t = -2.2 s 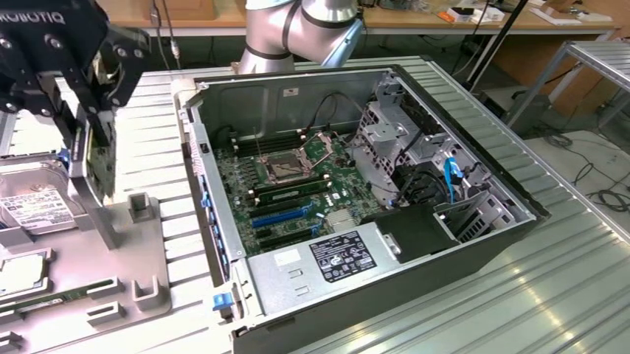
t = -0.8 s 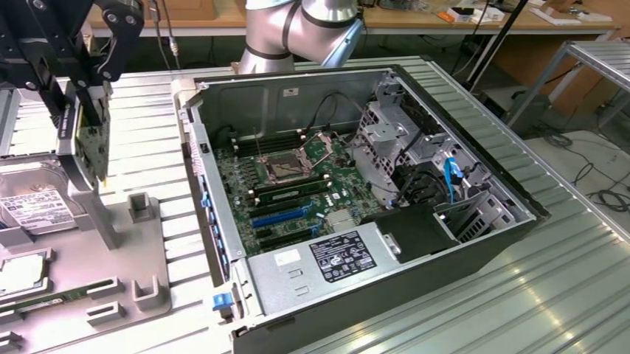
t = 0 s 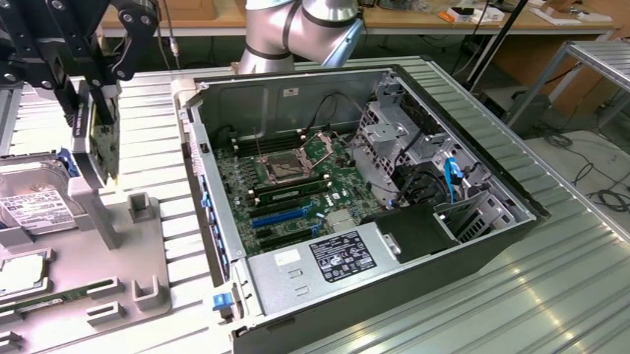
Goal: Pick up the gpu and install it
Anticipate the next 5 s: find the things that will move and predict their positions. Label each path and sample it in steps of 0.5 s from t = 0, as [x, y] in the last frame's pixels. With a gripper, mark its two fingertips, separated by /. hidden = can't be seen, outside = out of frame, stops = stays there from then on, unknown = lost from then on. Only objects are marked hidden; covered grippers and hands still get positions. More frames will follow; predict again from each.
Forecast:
graphics card: [96, 129] [109, 127] [125, 124] [142, 120] [157, 118] [172, 115] [188, 112] [211, 109] [230, 106] [250, 104] [267, 102]
gripper: [106, 116]/[82, 118] [117, 115]/[94, 117] [133, 113]/[111, 115] [149, 111]/[127, 113] [163, 110]/[142, 112] [179, 108]/[159, 110] [193, 107]/[173, 108] [211, 105]/[191, 106] [237, 102]/[219, 103] [256, 100]/[239, 101] [272, 98]/[255, 99]

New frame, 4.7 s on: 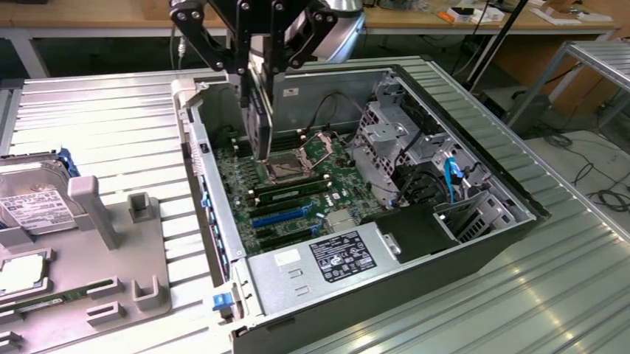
graphics card: [258, 103] [273, 101] [289, 100] [307, 98] [324, 96] [342, 95] [347, 94] stops
gripper: [262, 99]/[245, 101] [278, 98]/[261, 99] [295, 96]/[280, 97] [311, 94]/[295, 95] [328, 92]/[313, 93] [349, 90]/[335, 91] [357, 89]/[343, 90] stops

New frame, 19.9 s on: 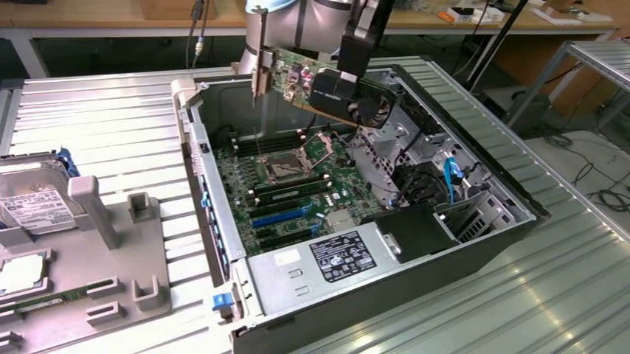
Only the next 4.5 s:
graphics card: [323, 88] [321, 88] [320, 89] [319, 90] [318, 91] [317, 92] [317, 93] stops

